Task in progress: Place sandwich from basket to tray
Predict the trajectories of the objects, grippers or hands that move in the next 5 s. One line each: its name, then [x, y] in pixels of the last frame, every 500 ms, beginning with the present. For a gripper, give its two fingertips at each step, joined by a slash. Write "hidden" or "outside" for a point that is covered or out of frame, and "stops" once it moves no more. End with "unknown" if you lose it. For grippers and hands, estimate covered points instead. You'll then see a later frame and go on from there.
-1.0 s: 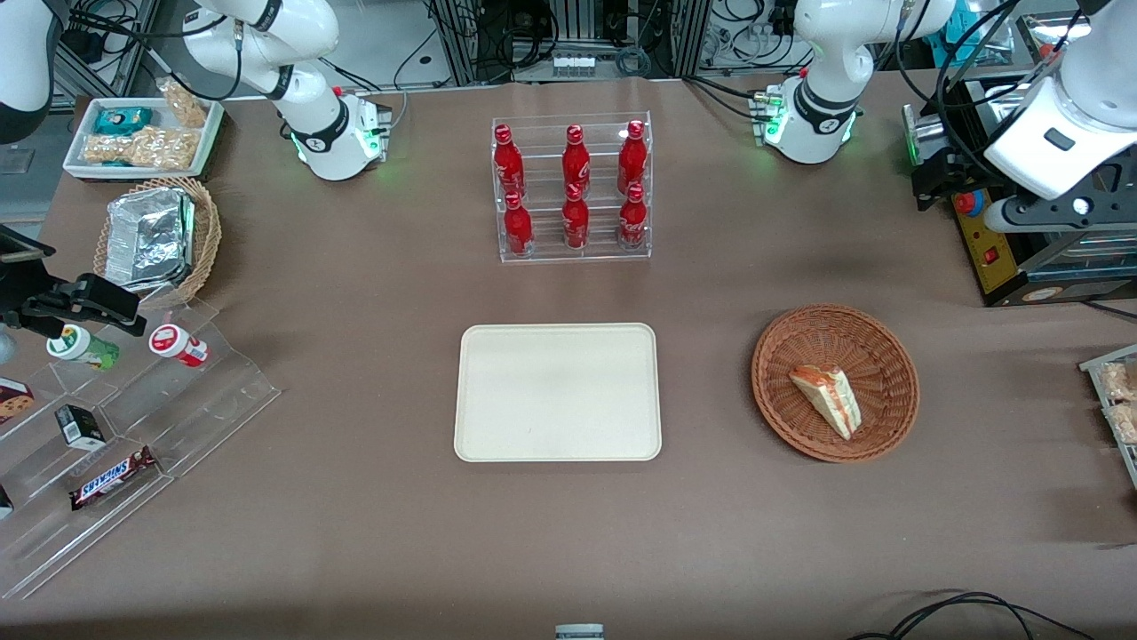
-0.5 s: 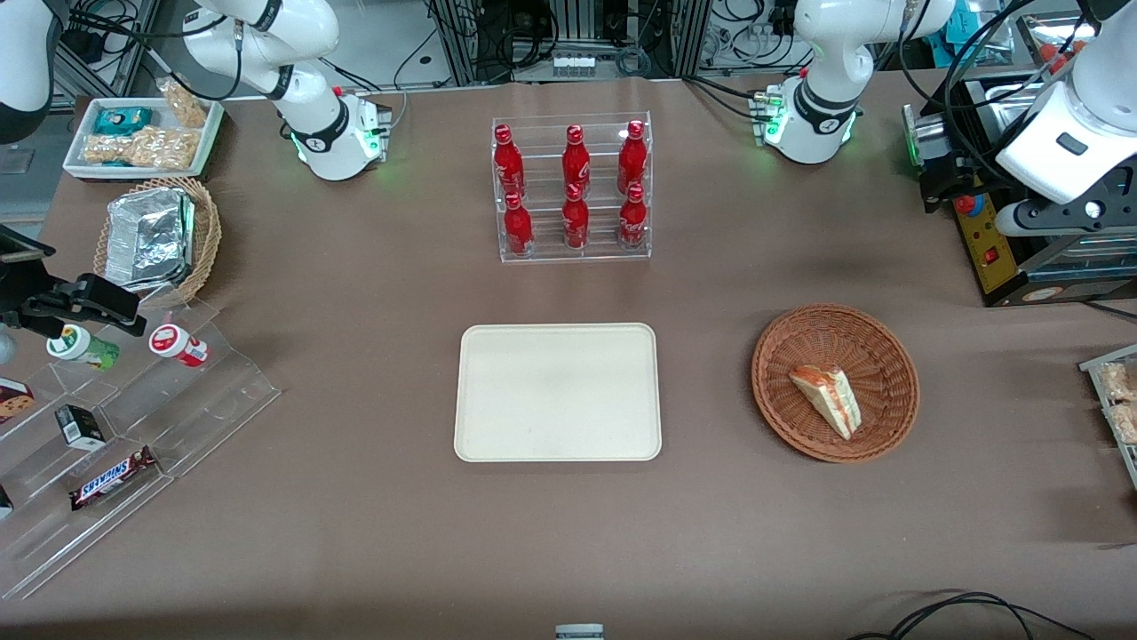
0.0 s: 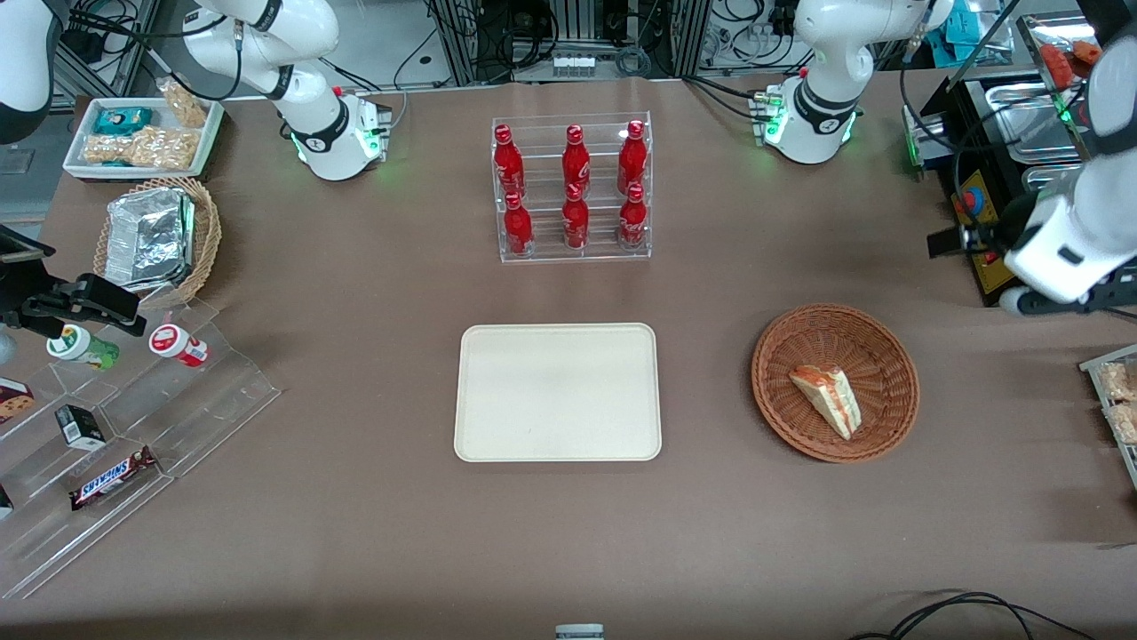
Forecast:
triangular sandwich: [828, 398] [828, 398] [828, 398] [828, 398] [828, 398] [828, 398] [810, 386] [747, 369] [622, 361] [585, 369] [563, 373]
gripper: [934, 250]/[1004, 241] [904, 333]/[955, 307] [874, 386]/[912, 352] [833, 407]/[865, 373] [819, 409]/[850, 376] [814, 404]/[840, 377] [828, 388]/[835, 381] [749, 349]/[759, 345] [595, 326]/[603, 325] [559, 356]/[566, 355] [561, 359]/[571, 358]

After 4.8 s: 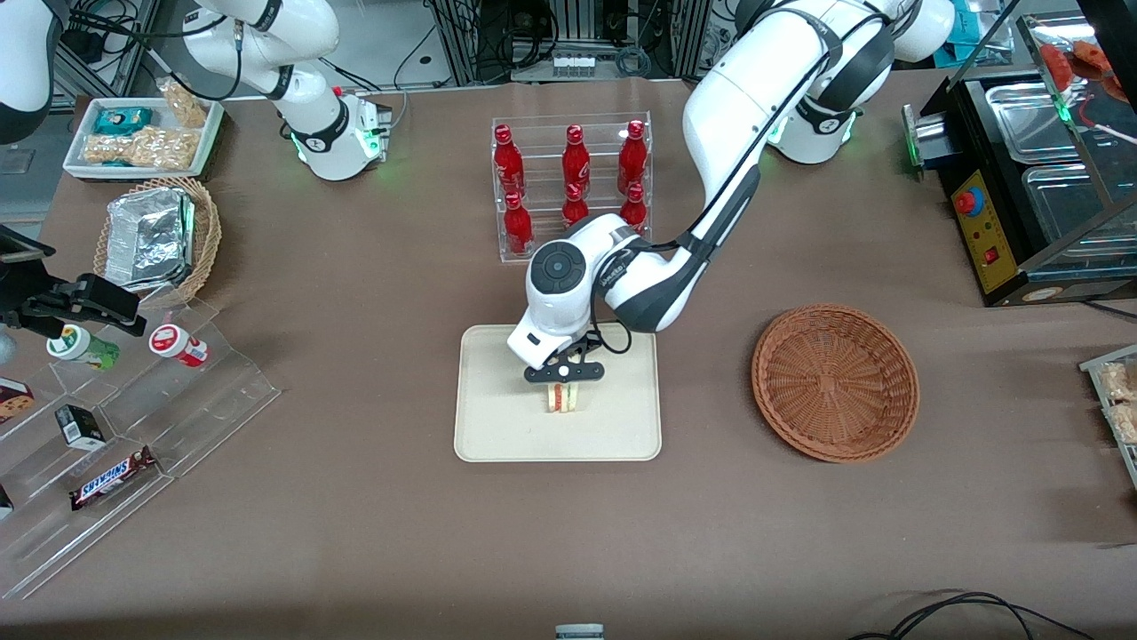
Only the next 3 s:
gripper: [560, 358]/[568, 357] [547, 363]/[575, 362] [603, 335]/[663, 329] [818, 253]/[889, 244] [885, 249]/[954, 239] [907, 239]/[978, 231] [903, 231]/[978, 226]

